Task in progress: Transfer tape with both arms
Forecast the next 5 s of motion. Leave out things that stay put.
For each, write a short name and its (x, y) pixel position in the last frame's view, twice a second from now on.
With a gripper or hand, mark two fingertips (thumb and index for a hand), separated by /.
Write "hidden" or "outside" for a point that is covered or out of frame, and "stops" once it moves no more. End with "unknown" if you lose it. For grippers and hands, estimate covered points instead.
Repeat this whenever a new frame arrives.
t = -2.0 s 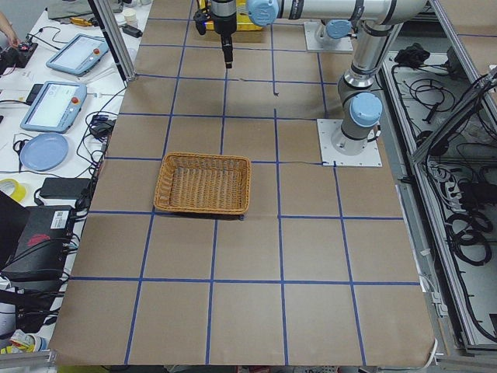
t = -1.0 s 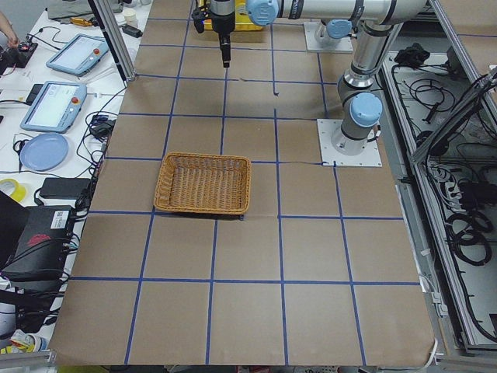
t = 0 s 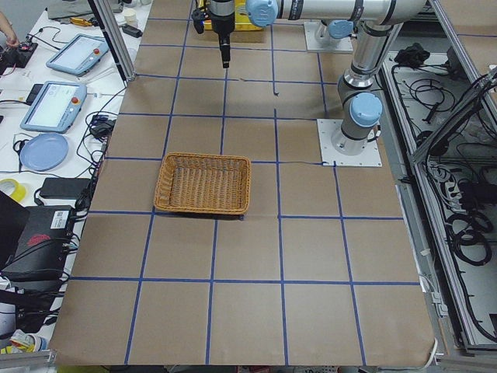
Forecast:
robot's right gripper: outside outside outside outside (244, 4)/outside (248, 6)/outside (247, 9)/(247, 2) (246, 9)/(245, 0) (246, 10)/(246, 7) (243, 4)/(243, 3) (234, 2)/outside

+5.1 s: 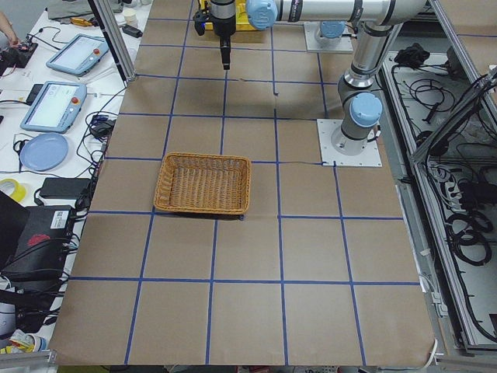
yellow tape roll: hidden hidden hidden (250, 88) (250, 89) (250, 89) (250, 89) (250, 89) (249, 90) (245, 94) (241, 97)
robot's left gripper: (227, 69)/(227, 53) (227, 69)/(227, 53) (227, 70)/(227, 54) (228, 71)/(227, 55) (229, 72)/(228, 56) (239, 69)/(238, 54) (249, 79)/(249, 64) (254, 91)/(255, 77) (249, 99)/(250, 86) (248, 101)/(249, 91) (245, 101)/(246, 98)
robot's right gripper: (232, 9)/(233, 7) (236, 46)/(238, 43) (249, 76)/(251, 73) (255, 82)/(257, 78) (239, 69)/(247, 59) (230, 28)/(236, 18) (231, 2)/outside outside outside stops

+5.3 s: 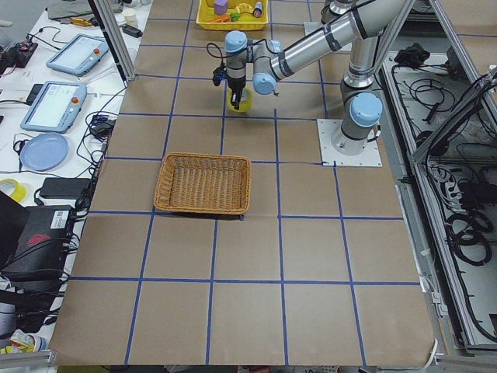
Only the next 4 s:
yellow tape roll: (239, 99) (231, 126) (223, 152) (216, 175) (212, 178) (209, 182) stops
human hand: outside outside outside (23, 34)/(26, 36) (22, 36)/(22, 39) (20, 38)/(18, 43) stops
robot's left gripper: (237, 109)/(238, 106) (225, 134)/(227, 131) (223, 172)/(226, 168) (206, 184)/(209, 181) (198, 184)/(204, 173) (194, 158)/(201, 139) (210, 113)/(212, 95) (227, 84)/(228, 66) (230, 76)/(232, 60)

